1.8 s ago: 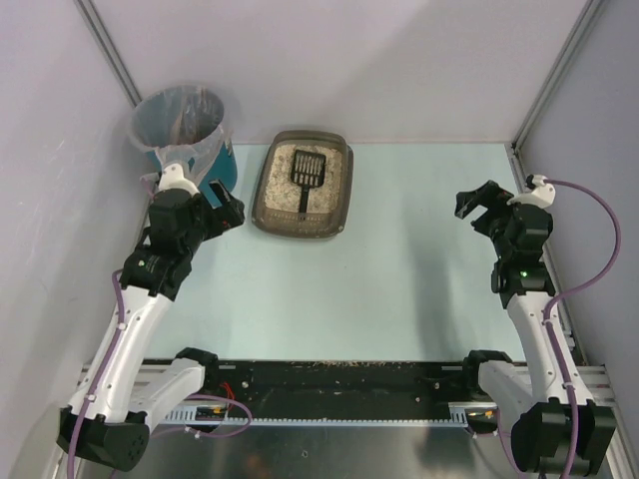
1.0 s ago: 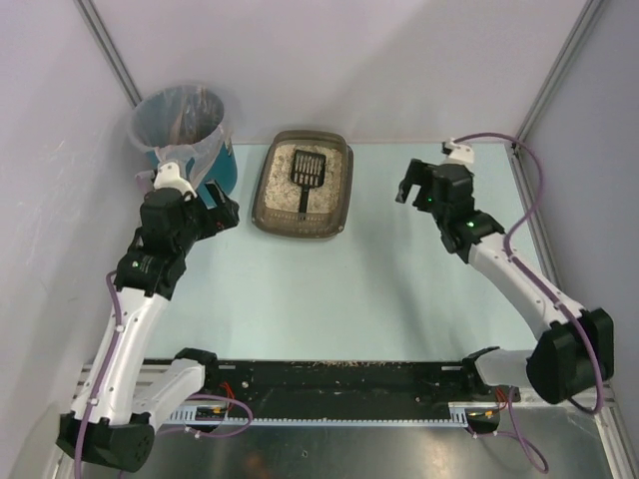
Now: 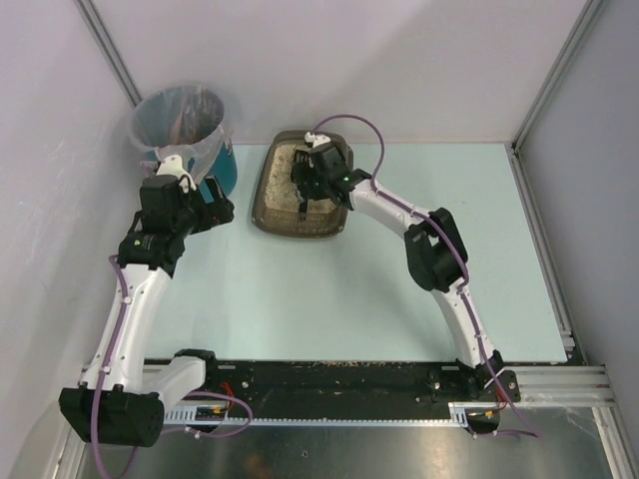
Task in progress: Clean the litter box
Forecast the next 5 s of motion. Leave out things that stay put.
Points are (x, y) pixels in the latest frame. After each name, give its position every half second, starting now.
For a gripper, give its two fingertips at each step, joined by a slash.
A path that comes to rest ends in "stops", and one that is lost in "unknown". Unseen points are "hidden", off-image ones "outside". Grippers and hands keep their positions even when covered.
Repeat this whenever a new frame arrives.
brown litter box: (303, 185) (315, 187) (323, 189) stops
black slotted litter scoop: (307, 178) (313, 181) (318, 183) (318, 183) (316, 180) (316, 174) (323, 174) (320, 174) (316, 181) (319, 194) (322, 191)
robot's left gripper: (195, 214)/(229, 204) (192, 216)/(226, 206) (191, 222)/(226, 211) (190, 221)/(225, 211) (207, 214)/(242, 214) (212, 213)/(246, 215) (216, 214)/(250, 216) (221, 214)/(254, 218) (223, 216)/(257, 220) stops
robot's right gripper: (299, 194)/(320, 189) (318, 191)/(341, 189) (326, 196)/(346, 192) (320, 212)/(335, 207) (322, 208)/(329, 205) (325, 195)/(331, 193) (333, 198)/(340, 195) (330, 197)/(336, 195) (328, 206)/(335, 203) (330, 213)/(340, 209) (335, 213)/(343, 210)

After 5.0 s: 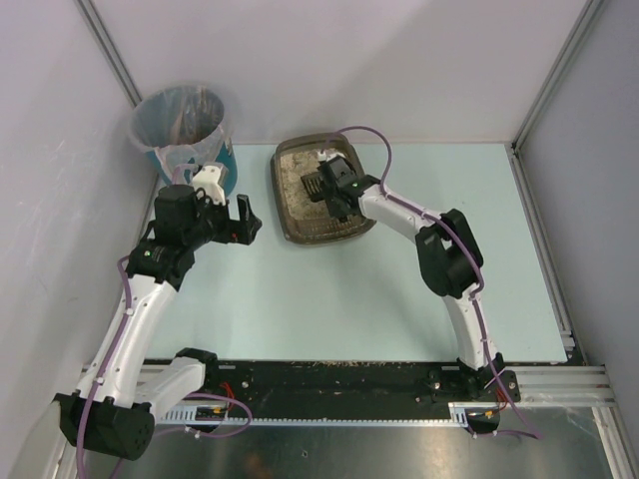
black slotted litter scoop: (323, 191) (318, 186) (322, 196) (330, 204) stops
robot's left gripper: (226, 216)/(259, 221) (227, 218)/(260, 223) (253, 213)/(282, 222) (297, 192)/(321, 206) (309, 196)/(330, 208) (321, 202)/(331, 208) (331, 206)/(331, 206) (332, 210)/(332, 210) stops
robot's right gripper: (334, 213)/(342, 210) (331, 202)/(337, 200) (338, 216)/(344, 213) (345, 218)/(351, 216) (346, 217)/(352, 215) (346, 216)/(352, 214) (344, 210)/(350, 208) (345, 211)/(366, 214) (345, 203)/(361, 209) (346, 220)/(366, 216) (346, 216)/(364, 210)

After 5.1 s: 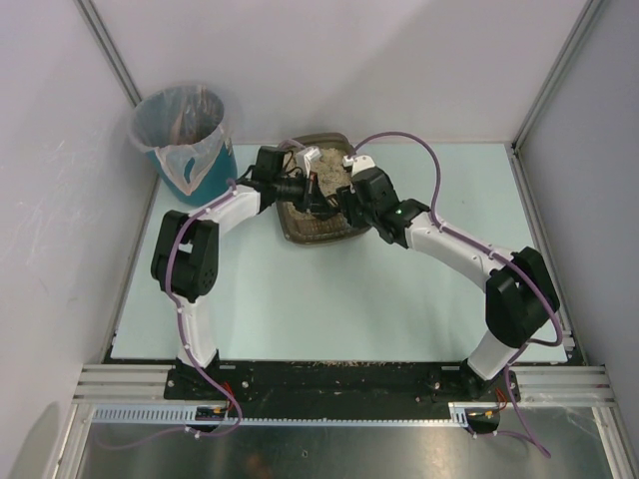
black slotted litter scoop: (332, 203) (333, 203) (340, 199) (331, 194) (321, 189) (317, 186) (317, 184) (324, 182) (328, 191) stops
beige litter clumps: hidden hidden hidden hidden hidden hidden (312, 173) (318, 172) (321, 182) stops
robot's left gripper: (334, 211)/(334, 211) (329, 210)/(337, 212) (296, 177)/(319, 182) (283, 206)/(301, 207) (284, 210)/(292, 211) (285, 210)/(292, 211) (283, 210)/(299, 211) (257, 194)/(281, 192) (218, 200)/(244, 191) (172, 191)/(199, 176) (141, 172)/(164, 152)
robot's right gripper: (346, 215)/(363, 209) (347, 213)/(353, 211) (354, 208)/(361, 206) (340, 196)/(346, 195) (326, 192)/(332, 191) (324, 194)/(329, 192) (326, 206)/(332, 204) (334, 205)/(340, 204) (341, 218)/(347, 216) stops

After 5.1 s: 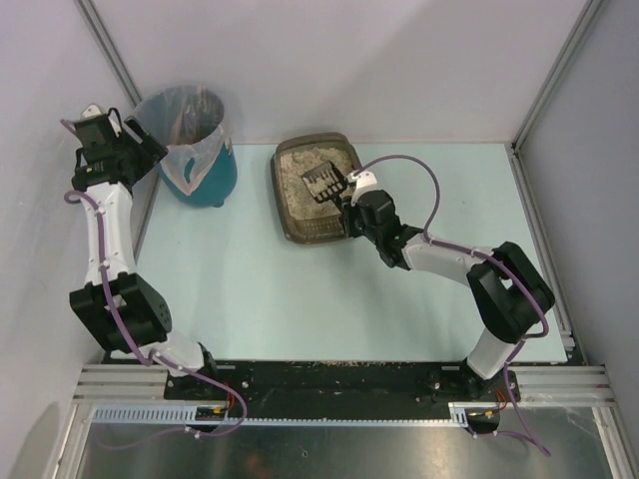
teal bin with plastic liner: (187, 146) (187, 146) (187, 146) (192, 146) (206, 148) (205, 152) (210, 154) (215, 156) (214, 157) (210, 158) (207, 159)
robot's left gripper: (142, 170)/(163, 149) (148, 167)/(164, 144) (152, 160)/(161, 145) (156, 152)/(159, 147) (160, 149)/(161, 147) (164, 151)/(165, 149) (169, 156)/(169, 154) (193, 159)/(193, 157) (195, 171)/(196, 169) (186, 181)/(191, 174) (179, 185)/(193, 170)

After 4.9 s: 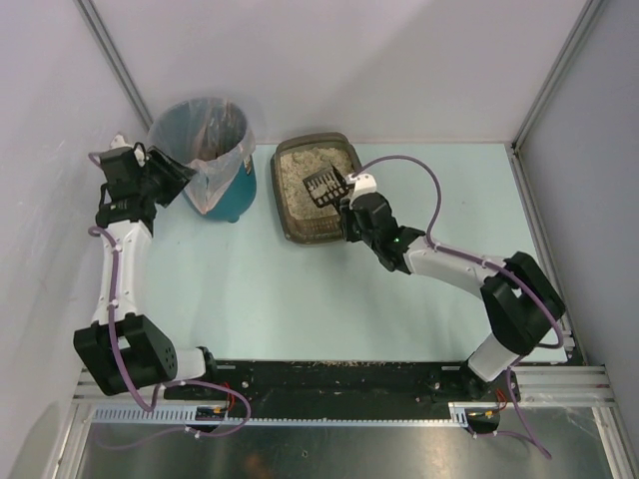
black slotted litter scoop: (329, 193) (331, 175) (324, 176) (323, 175) (323, 175) (323, 171) (319, 144) (294, 120) (256, 128) (246, 142) (243, 139)
teal bin with plastic liner: (207, 159) (207, 159) (207, 159) (210, 160) (213, 162) (218, 164) (224, 165) (229, 166) stops
beige litter clumps: (323, 187) (325, 168) (317, 170) (316, 170) (316, 170) (316, 165) (312, 139) (287, 117) (250, 129) (242, 145) (239, 149)
robot's left gripper: (181, 184)/(192, 171) (157, 185)/(182, 166) (140, 172)/(163, 150) (160, 162)/(165, 157) (168, 159)/(168, 159) (175, 162)/(175, 162) (187, 169)/(187, 169) (195, 170)/(195, 170) stops
robot's right gripper: (341, 222)/(347, 221) (345, 206)/(351, 204) (338, 210)/(345, 208) (338, 211)/(345, 208) (338, 213)/(345, 211) (338, 209)/(344, 207) (336, 193)/(342, 191) (310, 157)/(317, 154) (282, 171)/(288, 166) (281, 171)/(284, 165) (281, 164)/(282, 159)

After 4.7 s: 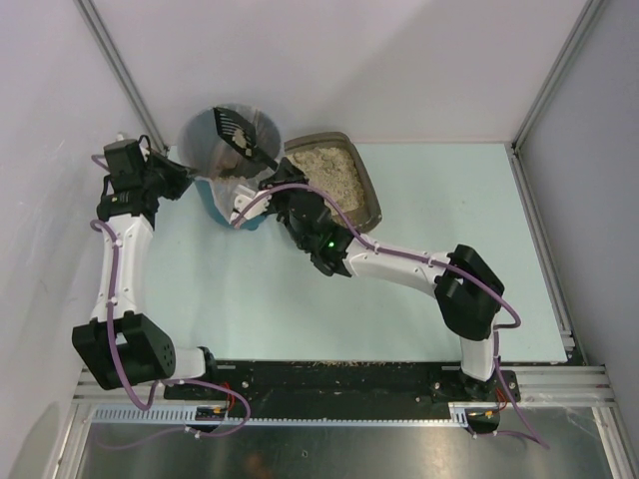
black slotted litter scoop: (242, 139) (245, 140) (248, 141) (276, 137) (321, 128) (341, 169) (339, 190) (335, 194) (331, 186) (329, 178) (329, 177)
beige litter clumps: (241, 141) (238, 157) (236, 173) (235, 180) stops
robot's right gripper: (280, 165)/(282, 159) (281, 174)/(282, 168) (286, 170)/(288, 165) (288, 176)/(293, 171) (318, 164)/(326, 161) (355, 208)/(361, 208) (345, 211)/(352, 211) (343, 209)/(349, 210) (338, 203)/(345, 203) stops

